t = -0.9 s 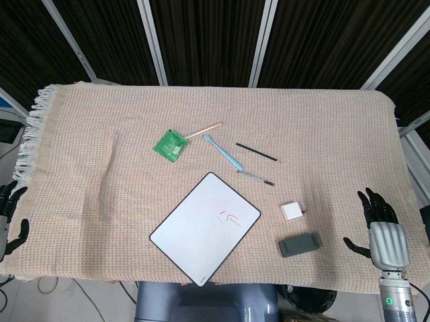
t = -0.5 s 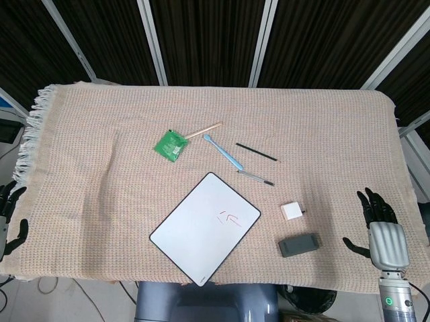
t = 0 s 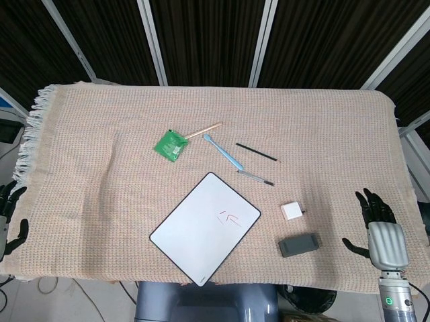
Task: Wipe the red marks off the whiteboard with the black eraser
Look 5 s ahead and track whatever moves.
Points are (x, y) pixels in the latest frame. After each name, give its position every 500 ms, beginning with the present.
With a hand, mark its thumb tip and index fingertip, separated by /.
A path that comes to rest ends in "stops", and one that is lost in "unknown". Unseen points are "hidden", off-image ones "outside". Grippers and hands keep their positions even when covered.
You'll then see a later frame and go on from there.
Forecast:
black eraser: (298, 245) (298, 245) (298, 245) (298, 245) (298, 245) (298, 245) (297, 245) (285, 238) (253, 221) (224, 213) (218, 214)
left robot hand: (24, 219)/(26, 188) (24, 219)/(25, 187) (23, 218)/(24, 187) (22, 218)/(23, 187) (22, 219)/(22, 187) (21, 218)/(21, 187) (20, 218)/(20, 186) stops
right robot hand: (343, 240)/(356, 193) (330, 250)/(329, 202) (316, 255)/(304, 209) (307, 257)/(289, 216) (305, 258)/(289, 224) (302, 257)/(288, 230) (298, 257)/(286, 235) (285, 248)/(275, 228) (253, 231)/(243, 212) (224, 223)/(214, 205) (217, 224)/(207, 206)

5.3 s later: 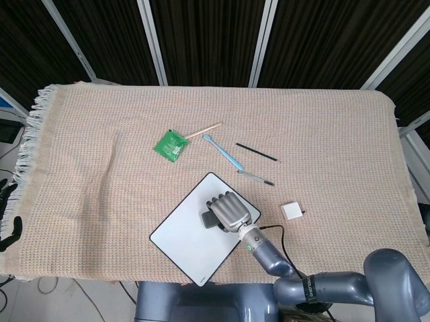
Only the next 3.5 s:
black eraser: (220, 215) (231, 226) (235, 218) (250, 203) (284, 207) (300, 225) (297, 236) (292, 238)
right robot hand: (220, 225)/(209, 208) (230, 236)/(220, 218) (234, 227)/(224, 210) (247, 212)/(239, 194) (281, 217)/(275, 198) (297, 235)/(291, 215) (297, 248)/(287, 221) (296, 254)/(281, 217)

